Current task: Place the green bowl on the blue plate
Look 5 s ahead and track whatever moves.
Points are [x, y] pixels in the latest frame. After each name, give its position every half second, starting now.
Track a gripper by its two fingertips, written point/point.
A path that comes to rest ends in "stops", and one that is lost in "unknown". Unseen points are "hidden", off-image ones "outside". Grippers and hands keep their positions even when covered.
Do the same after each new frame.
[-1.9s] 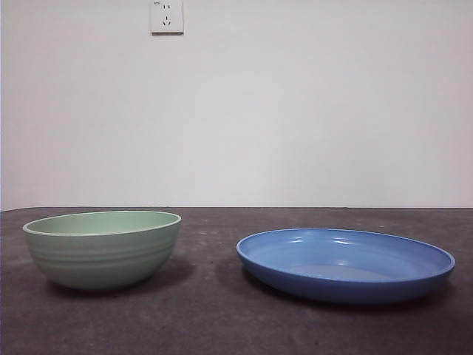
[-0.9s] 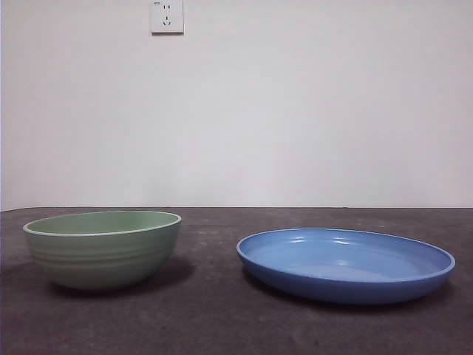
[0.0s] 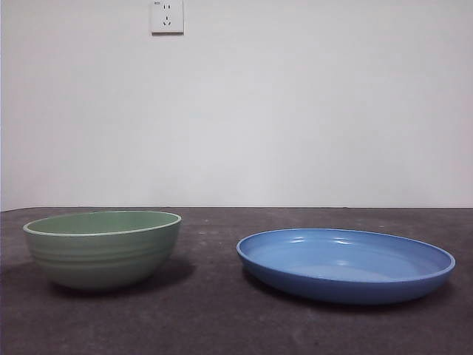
green bowl: [102, 249] [102, 249] [102, 249] [102, 249] [102, 249] [156, 207] [237, 151] [341, 222] [341, 241] stops
left gripper: outside outside [9, 114]/[84, 51] [6, 210]/[87, 165] [25, 251]/[76, 226] [93, 213]/[117, 202] [184, 153]/[190, 152] [274, 215]/[288, 212] [257, 214]/[301, 204] [218, 149]/[290, 128] outside

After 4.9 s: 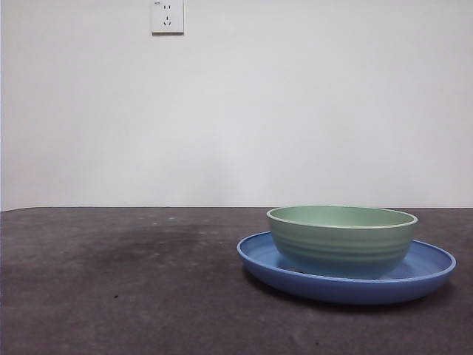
green bowl: [341, 241] [341, 241] [341, 241] [341, 241] [341, 241] [341, 241] [314, 229] [269, 209] [220, 235] [211, 242] [211, 242]
blue plate: [345, 266] [345, 266] [345, 266] [345, 266] [345, 266] [345, 266] [317, 253] [272, 232] [222, 261] [213, 268] [213, 268]
left gripper: outside [23, 35]/[92, 0] [21, 34]/[91, 0] [21, 29]/[90, 0] [23, 25]/[93, 0] [24, 21]/[94, 0] stops
right gripper: outside outside [422, 98]/[472, 124] [413, 207]/[465, 225] [408, 240]/[442, 251] [409, 253]/[423, 256] [387, 243]/[394, 242] [347, 219]/[353, 219] [305, 249]/[311, 248] [313, 188]/[346, 197] [373, 27]/[441, 57]

